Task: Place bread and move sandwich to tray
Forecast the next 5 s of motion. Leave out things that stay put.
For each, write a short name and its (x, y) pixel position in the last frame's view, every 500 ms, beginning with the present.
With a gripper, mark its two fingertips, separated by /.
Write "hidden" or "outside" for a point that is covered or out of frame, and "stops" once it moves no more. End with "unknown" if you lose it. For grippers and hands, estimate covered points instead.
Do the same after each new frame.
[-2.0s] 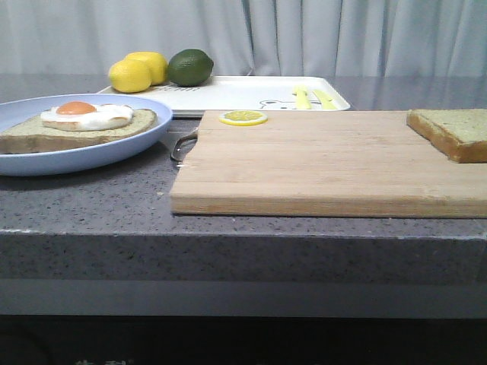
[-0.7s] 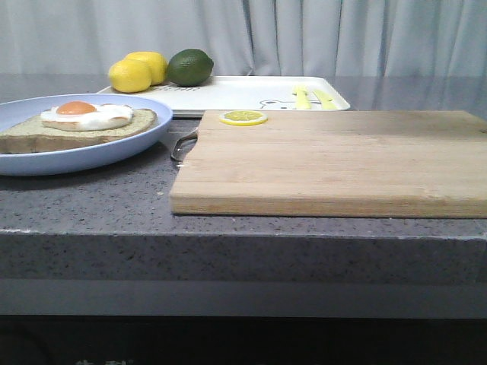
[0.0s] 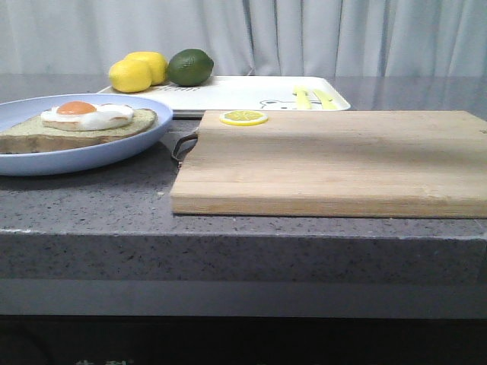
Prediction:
plain bread slice: hidden (52, 30) (63, 82) (66, 96) (68, 98) stops
robot's right gripper: outside (143, 20)/(147, 31) (146, 73)/(150, 83) (151, 77)/(155, 86) (149, 79)/(154, 90) (145, 68)/(165, 106) outside outside outside outside outside

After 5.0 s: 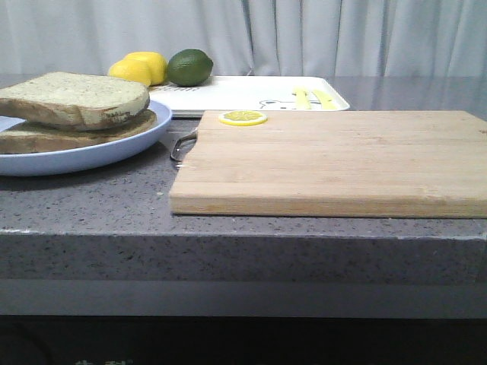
plain bread slice: (72, 100) (72, 100) (72, 100) (72, 100) (74, 99) (76, 99) (87, 73) (123, 1) (175, 8) (186, 35) (190, 55)
light blue plate: (58, 135) (58, 135) (58, 135) (58, 135) (61, 135) (63, 135) (79, 107) (118, 25) (171, 31) (181, 61) (184, 80)
toasted bread slice: (73, 133) (73, 133) (73, 133) (74, 133) (76, 133) (78, 132) (91, 104) (132, 18) (186, 29) (194, 59) (195, 78)
robot's left gripper: outside outside outside outside outside/(1, 152) (1, 152)/(5, 150) (5, 110)/(8, 109) (57, 38)/(59, 36) (119, 50)/(120, 48) (137, 85)/(138, 84) (138, 91)/(139, 89)

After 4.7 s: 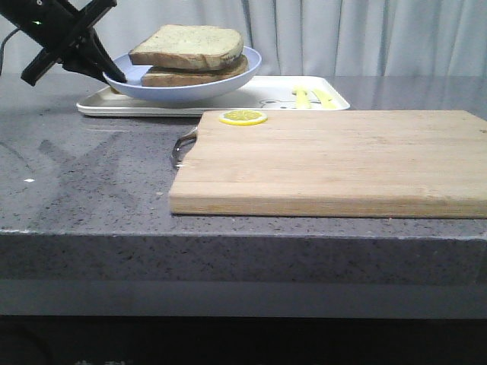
plain bread slice: (187, 48) (192, 59) (192, 64) stops
light blue plate: (183, 75) (184, 84) (185, 88) stops
toasted bread slice: (195, 73) (196, 81) (197, 85) stops
robot's left gripper: (138, 91)/(139, 90) (138, 91)/(141, 88) (132, 96)/(151, 74) (94, 47)/(116, 24) outside outside outside outside outside outside outside

